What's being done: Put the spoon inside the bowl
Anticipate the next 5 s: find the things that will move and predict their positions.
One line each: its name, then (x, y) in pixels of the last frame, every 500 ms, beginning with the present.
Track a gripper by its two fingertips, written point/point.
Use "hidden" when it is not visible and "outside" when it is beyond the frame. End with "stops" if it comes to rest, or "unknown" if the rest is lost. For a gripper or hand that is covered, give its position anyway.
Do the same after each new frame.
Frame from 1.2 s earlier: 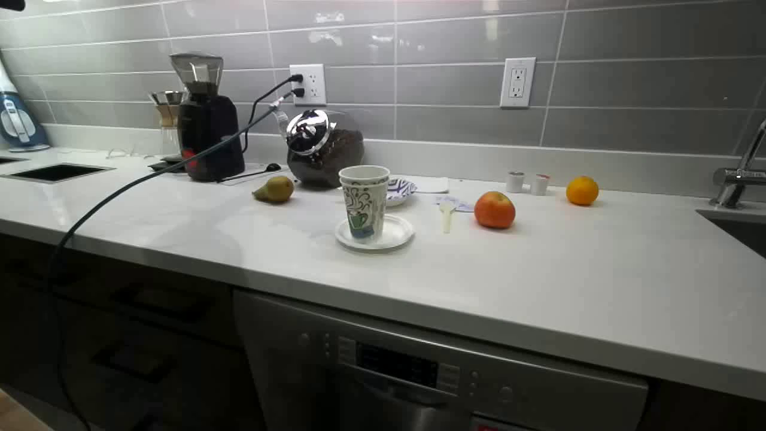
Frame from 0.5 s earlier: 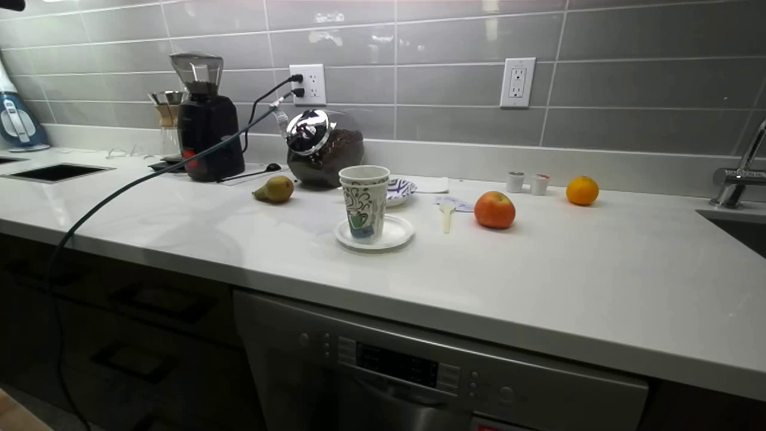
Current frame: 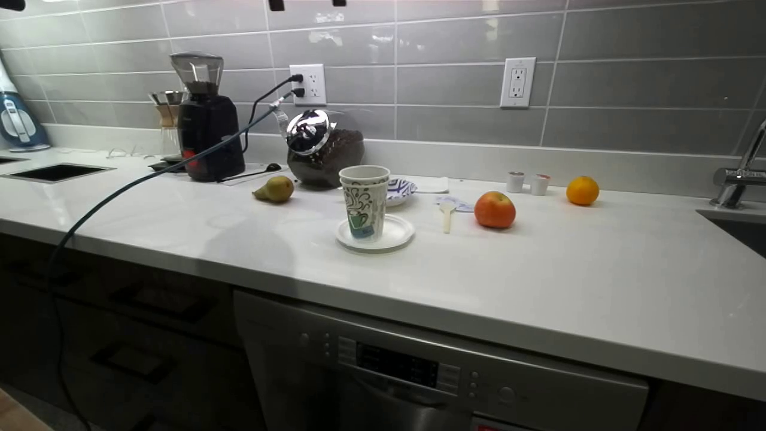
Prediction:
gripper: (340, 5)/(283, 10) (452, 53)/(393, 55) (485, 86)/(428, 85) (476, 93)/(421, 90) (471, 116)/(421, 112) (479, 157)/(432, 151) (477, 177)/(432, 170) (475, 178)/(431, 173) (464, 189)/(424, 186) (458, 205)/(431, 202) (457, 212)/(438, 210)

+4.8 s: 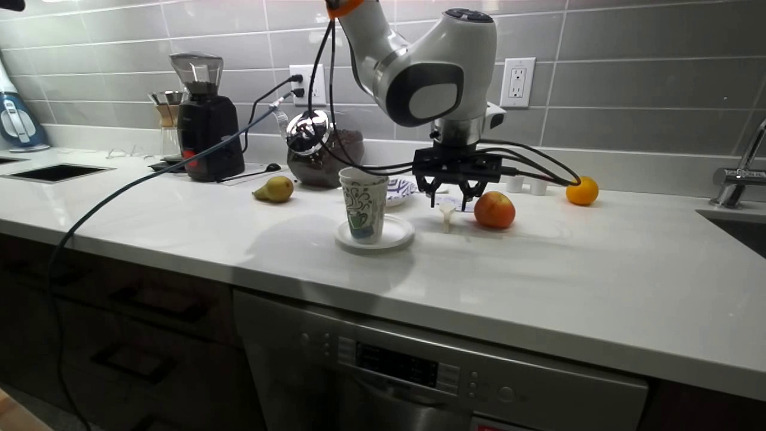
white plastic spoon: (446, 215) (446, 213) (440, 198) (423, 188) (406, 179) (398, 185) (396, 191) stops
gripper: (462, 208)/(434, 205) (451, 216)/(441, 215) (443, 201)/(437, 202) (419, 180)/(413, 181) (406, 178)/(401, 179) (403, 188)/(398, 189) (401, 193)/(396, 194) (404, 188)/(389, 192) (412, 152)/(377, 161) (400, 140)/(355, 140) (399, 100)/(348, 90)

